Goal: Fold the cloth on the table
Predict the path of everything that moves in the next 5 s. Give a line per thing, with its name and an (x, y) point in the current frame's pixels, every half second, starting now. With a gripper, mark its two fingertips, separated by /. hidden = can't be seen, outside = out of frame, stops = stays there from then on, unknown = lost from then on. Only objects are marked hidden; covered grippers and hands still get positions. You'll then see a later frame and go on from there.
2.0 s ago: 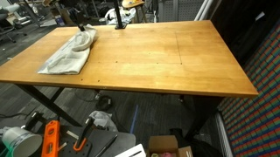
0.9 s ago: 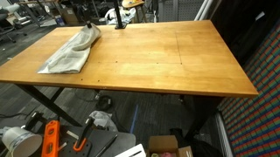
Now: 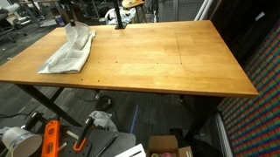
gripper: (74, 26)/(74, 26) (74, 26)/(74, 25) (75, 26)/(75, 26) (80, 25)/(80, 24) (78, 27)/(78, 24) (84, 25)/(82, 21) (86, 32)/(85, 30) (86, 30)/(85, 28) (86, 27)/(86, 25) (86, 28)/(86, 26) (93, 31)/(91, 28)

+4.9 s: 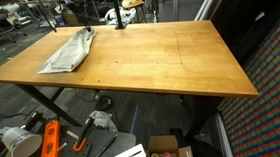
gripper: (90, 31)/(89, 29) (97, 31)/(94, 26) (88, 33)/(85, 25) (87, 37)/(84, 28) (92, 37)/(89, 29) (95, 39)/(92, 31) (95, 38)/(94, 33) (100, 34)/(100, 33) (101, 34)/(102, 30) (94, 31)/(95, 23) (91, 34)/(92, 26)

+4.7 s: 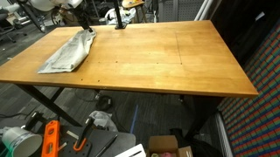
gripper: (92, 31)/(93, 24) (92, 35)/(93, 28) (92, 36)/(94, 31) (90, 36)/(93, 32) (95, 37)/(98, 32) (97, 37)/(100, 32) (97, 37)/(101, 35) (99, 31)/(102, 27) (89, 30)/(92, 25) (89, 35)/(91, 31) (88, 38)/(91, 34)

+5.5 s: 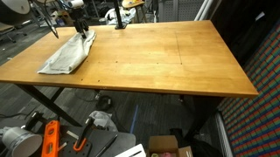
gripper: (86, 38)/(90, 36) (88, 39)/(92, 37) (89, 41)/(94, 39) (90, 41)/(95, 39) (93, 40)/(98, 38) (97, 39)/(101, 38) (100, 38)/(102, 37) (99, 34)/(101, 34) (98, 30)/(99, 30) (89, 26)/(90, 23) (84, 28)/(83, 23)

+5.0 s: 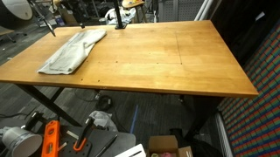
gripper: (84, 28)/(83, 23) (86, 33)/(85, 30) (86, 34)/(85, 31) (87, 35)/(87, 35) (84, 33)/(84, 32) (77, 30)/(77, 30) (80, 30)/(79, 28) (84, 33)/(84, 31) (88, 34)/(88, 34) (88, 34)/(88, 34) (82, 33)/(82, 33)

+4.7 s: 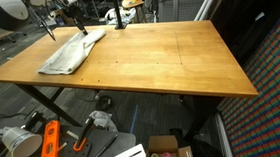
gripper: (87, 34)/(87, 34) (80, 32)/(80, 32) (80, 29)/(80, 29) (85, 30)/(86, 27) (93, 29)/(91, 26) (98, 32)/(95, 30) (101, 28)/(97, 24) (96, 23)/(91, 21) (91, 28)/(89, 28) (94, 35)/(92, 35) (97, 33)/(96, 34)

